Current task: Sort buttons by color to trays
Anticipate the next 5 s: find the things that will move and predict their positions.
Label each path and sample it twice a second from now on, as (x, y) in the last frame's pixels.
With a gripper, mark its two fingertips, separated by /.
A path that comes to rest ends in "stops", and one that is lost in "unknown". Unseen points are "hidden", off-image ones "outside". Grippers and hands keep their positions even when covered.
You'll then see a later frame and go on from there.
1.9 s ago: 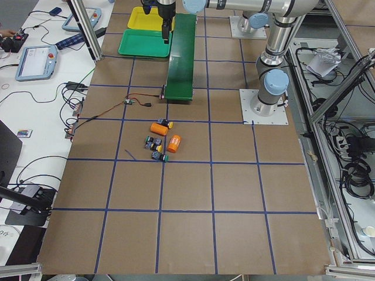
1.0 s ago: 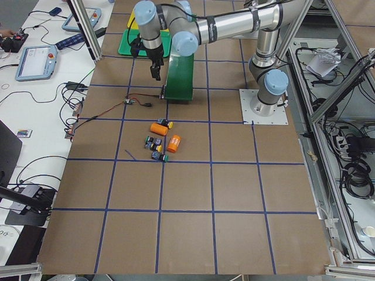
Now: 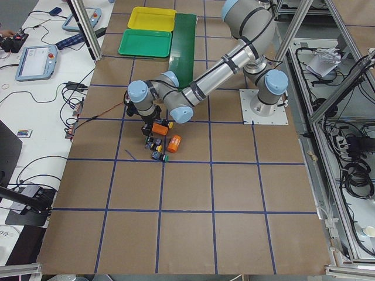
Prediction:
plain orange cylinder: (159, 129) (159, 129) (159, 129) (160, 129) (160, 126) (162, 106) (164, 86) (168, 77) (175, 80) stops
robot's left gripper: (152, 134)/(159, 120) (156, 135)/(162, 121) (156, 136)/(163, 122) (158, 134)/(162, 126) (158, 134)/(162, 127) (155, 130)/(159, 123) (157, 95)/(162, 89) (165, 75)/(173, 72) (172, 81)/(180, 79) (173, 83)/(181, 81) (167, 81)/(180, 78)

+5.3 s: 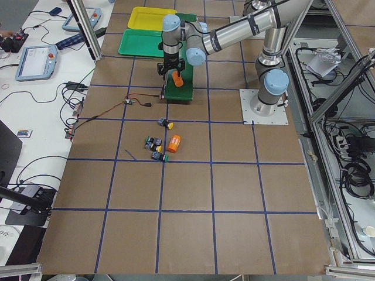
plain orange cylinder: (178, 79) hidden hidden hidden hidden (179, 66) (180, 64) (180, 62) (181, 60) stops
yellow push button: (165, 124) (165, 124) (165, 124) (165, 124) (165, 124) (165, 124) (165, 121) (165, 118) (165, 115) (169, 103) (173, 91)
robot's left gripper: (164, 80)/(177, 77) (161, 98)/(174, 91) (161, 114)/(174, 105) (163, 120)/(174, 110) (163, 122)/(175, 112) (162, 125)/(173, 115) (159, 130)/(169, 119) (160, 127)/(168, 120) (161, 115)/(166, 110) (163, 86)/(169, 83) (171, 83)/(178, 81)

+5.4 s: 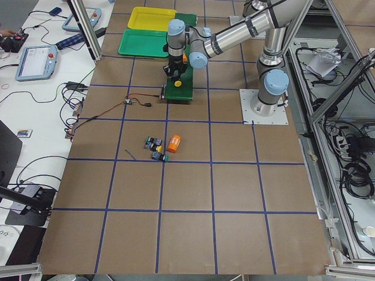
plain orange cylinder: (182, 56) (182, 54) (182, 52) (182, 50) (182, 49) (182, 47) (183, 46) (183, 44) (183, 42) (183, 41) (183, 39)
yellow push button: (177, 81) (177, 79) (177, 78) (178, 76) (178, 74) (178, 72) (178, 70) (178, 69) (178, 66) (178, 65) (179, 63)
green push button: (159, 156) (159, 156) (159, 156) (159, 156) (159, 156) (160, 156) (160, 157) (160, 156) (160, 155) (162, 134) (164, 110)
robot's left gripper: (172, 80)/(179, 79) (170, 79)/(181, 76) (165, 97)/(178, 90) (167, 126)/(177, 115) (158, 144)/(165, 130) (162, 161)/(168, 147) (162, 166)/(168, 151) (162, 166)/(168, 152) (162, 161)/(165, 155) (158, 151)/(162, 145) (158, 118)/(163, 114)

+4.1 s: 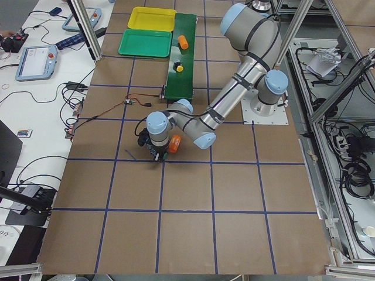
plain orange cylinder: (183, 42) (183, 40) (183, 39) hidden hidden hidden hidden hidden (183, 30) stops
yellow push button: (178, 66) (178, 64) (179, 63) hidden hidden hidden hidden hidden (180, 52) (180, 50) (180, 48)
green push button: (160, 155) (162, 130) (164, 106) (170, 91) (178, 84) (182, 80) hidden hidden hidden hidden (182, 70)
robot's left gripper: (162, 160)/(165, 153) (157, 148)/(161, 142) (159, 114)/(165, 109) (170, 87)/(176, 84) (178, 86)/(184, 84) (179, 83)/(185, 81) (174, 84)/(186, 78) (164, 106)/(173, 95) (172, 136)/(176, 122) (173, 145)/(173, 130) (171, 150)/(167, 136)
robot's right gripper: outside outside outside (183, 4)/outside (183, 6)/(169, 3) (186, 9)/(173, 8) (189, 12)/(176, 12) (192, 19)/(180, 20) (194, 23)/(181, 25) (189, 23)/(177, 24) (189, 24)/(177, 25)

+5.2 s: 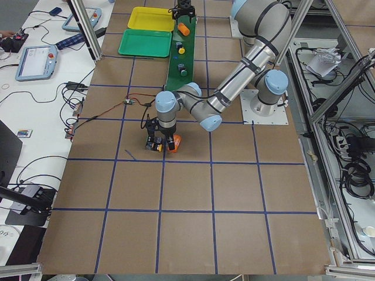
plain orange cylinder: (183, 29) (184, 27) (184, 26) (185, 25) (185, 24) (185, 23) (185, 22) (185, 21) hidden hidden hidden
yellow push button: (180, 48) (181, 46) (181, 44) (181, 42) (181, 40) (181, 39) (182, 37) (182, 35) (182, 33) hidden hidden
green push button: (182, 70) (182, 68) (183, 66) (183, 63) (183, 61) (183, 59) (183, 57) (183, 56) hidden hidden hidden
orange cylinder with white print: (174, 143) (174, 144) (174, 144) (176, 145) (178, 142) (176, 128) (174, 115) (174, 100) (178, 84) (178, 81) (178, 78)
robot's left gripper: (170, 154)/(165, 140) (165, 160)/(158, 146) (175, 156)/(165, 144) (179, 154)/(169, 144) (180, 151)/(173, 145) (177, 145)/(171, 140) (173, 124)/(166, 119) (177, 103)/(170, 99) (181, 89)/(173, 86) (182, 85)/(172, 83) (179, 88)/(165, 83)
robot's right gripper: (190, 25)/(178, 27) (191, 27)/(178, 28) (193, 28)/(180, 29) (193, 29)/(181, 30) (193, 29)/(180, 30) (192, 29)/(180, 29) (192, 29)/(179, 30) (189, 30)/(177, 30) (188, 30)/(176, 30) (188, 31)/(177, 31) (185, 32)/(179, 32)

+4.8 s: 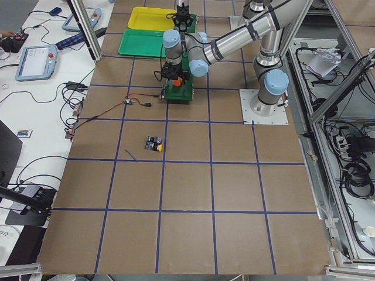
green push button: hidden hidden hidden (185, 46) (185, 44) (185, 42) (185, 41) (185, 39) (185, 38) (185, 37) hidden
orange cylinder with white print: (178, 79) (178, 77) (179, 74) (179, 72) (179, 70) (180, 68) (180, 66) (180, 64) (180, 62) (180, 61) (180, 59)
yellow push button: (154, 147) (154, 147) (154, 147) (154, 147) (154, 147) (154, 148) (153, 147) (152, 146) (152, 145) (152, 143) (158, 125)
robot's left gripper: (184, 83)/(170, 80) (174, 97)/(162, 89) (166, 133)/(159, 121) (157, 157)/(157, 143) (150, 155)/(153, 141) (144, 160)/(148, 145) (144, 160)/(147, 145) (145, 157)/(148, 142) (150, 154)/(151, 141) (151, 149)/(151, 143) (155, 126)/(153, 121)
robot's right gripper: (186, 32)/(179, 32) (181, 30)/(175, 29) (165, 27)/(160, 26) (161, 23)/(156, 22) (165, 22)/(158, 22) (171, 18)/(159, 18) (187, 20)/(175, 21) (189, 22)/(177, 22) (192, 26)/(180, 25) stops

